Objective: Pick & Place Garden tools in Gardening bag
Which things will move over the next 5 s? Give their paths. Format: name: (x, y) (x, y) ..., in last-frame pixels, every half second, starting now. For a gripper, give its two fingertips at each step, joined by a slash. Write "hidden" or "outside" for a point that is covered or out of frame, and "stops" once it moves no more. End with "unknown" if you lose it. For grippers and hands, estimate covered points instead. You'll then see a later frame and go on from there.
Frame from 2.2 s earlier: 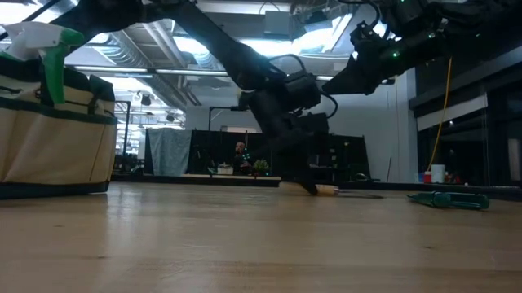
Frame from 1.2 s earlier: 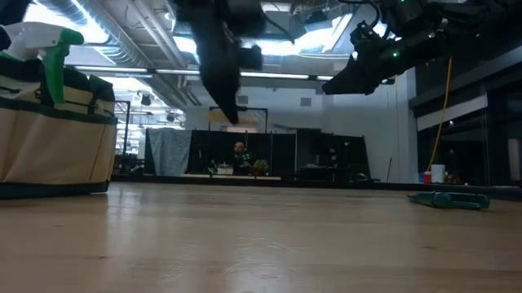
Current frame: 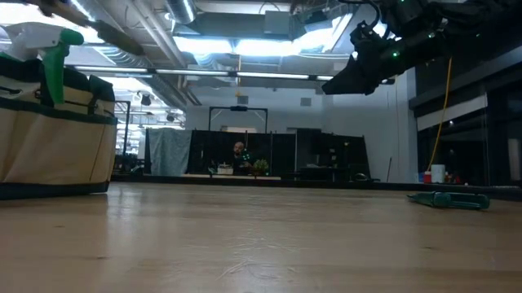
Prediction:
wooden-handled garden trowel: (91, 24) (17, 12) (15, 14) (24, 17) (24, 18) (17, 20) (19, 22) (17, 32) hidden hidden hidden
robot's left gripper: (48, 16)/(48, 9) outside outside outside outside outside outside outside outside outside/(9, 18) (46, 47)/(52, 38)

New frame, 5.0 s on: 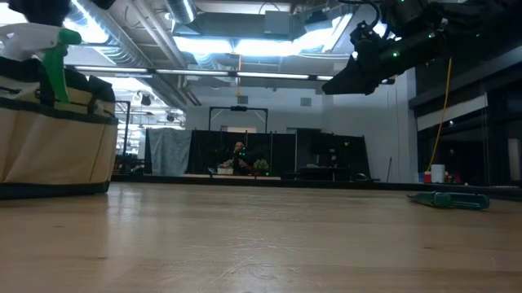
robot's left gripper: (46, 47)/(52, 38) (87, 56)/(92, 50) outside outside (163, 14)/(155, 1) stops
robot's right gripper: (322, 90)/(325, 93) (322, 90)/(325, 93) (322, 90)/(325, 93) (322, 90)/(325, 93) (321, 87)/(325, 94) (319, 74)/(321, 87) (350, 115)/(357, 130) (390, 145)/(399, 157) (428, 162)/(440, 171) (446, 189)/(456, 195) (443, 192)/(452, 198)

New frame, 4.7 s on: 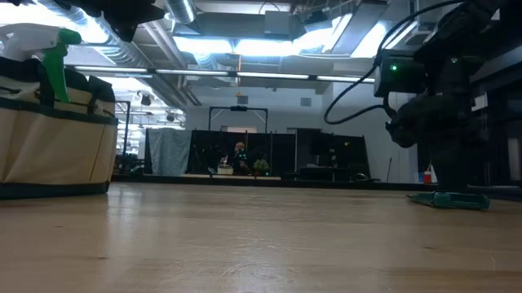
green pruning shears: (449, 200) (451, 200) (451, 199) (447, 196) (406, 182) (365, 161) (342, 138) (318, 97) (296, 60) (278, 36) (268, 32)
robot's right gripper: (445, 190)/(456, 196) (440, 201)/(447, 204) (434, 203)/(438, 204) (430, 203)/(431, 203) (395, 194)/(396, 195) (352, 167)/(353, 169) (328, 143)/(329, 146) (307, 111)/(307, 114) (281, 53)/(281, 57) (269, 39)/(269, 42) (258, 34)/(258, 35)

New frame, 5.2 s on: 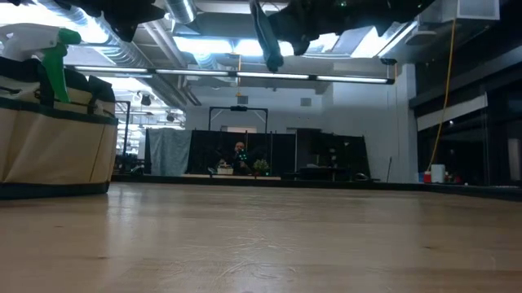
green pruning shears: (265, 31) (252, 26) (225, 20) (213, 9) (211, 3) (204, 3) (194, 4) (185, 5) (154, 10) (119, 21) (97, 31)
robot's left gripper: (163, 15)/(155, 2) (163, 15)/(155, 2) outside (178, 11)/outside outside outside outside outside (164, 3)/(163, 0) (115, 19)/(114, 15) (71, 30)/(70, 25)
robot's right gripper: (257, 28)/(257, 29) (249, 13)/(249, 15) (214, 12)/(214, 14) outside outside outside outside outside/(211, 10) (220, 36)/(222, 50) (227, 53)/(230, 67) (229, 56)/(232, 69)

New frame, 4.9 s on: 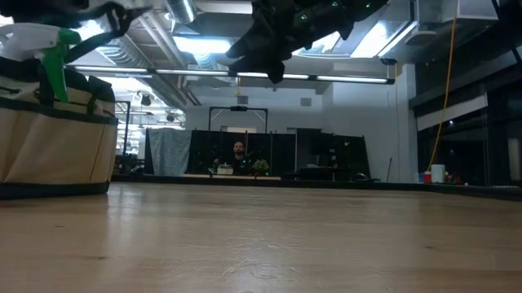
green pruning shears: (98, 28) (88, 50) (91, 82) (91, 82) (85, 87) stops
robot's left gripper: (78, 25)/(77, 20) (44, 54)/(43, 49) (39, 75)/(35, 60) (64, 84)/(56, 63) (60, 101)/(53, 86) (87, 86)/(81, 74) outside outside outside (145, 13)/(141, 1) (145, 13)/(141, 1)
robot's right gripper: (229, 55)/(231, 69) (230, 57)/(232, 70) (230, 57)/(232, 70) (234, 64)/(236, 76) (241, 75)/(243, 86) (248, 84)/(250, 94) (261, 75)/(256, 89) (299, 49)/(294, 61) (363, 38)/(352, 49) (372, 60)/(366, 67) (372, 60)/(366, 66)

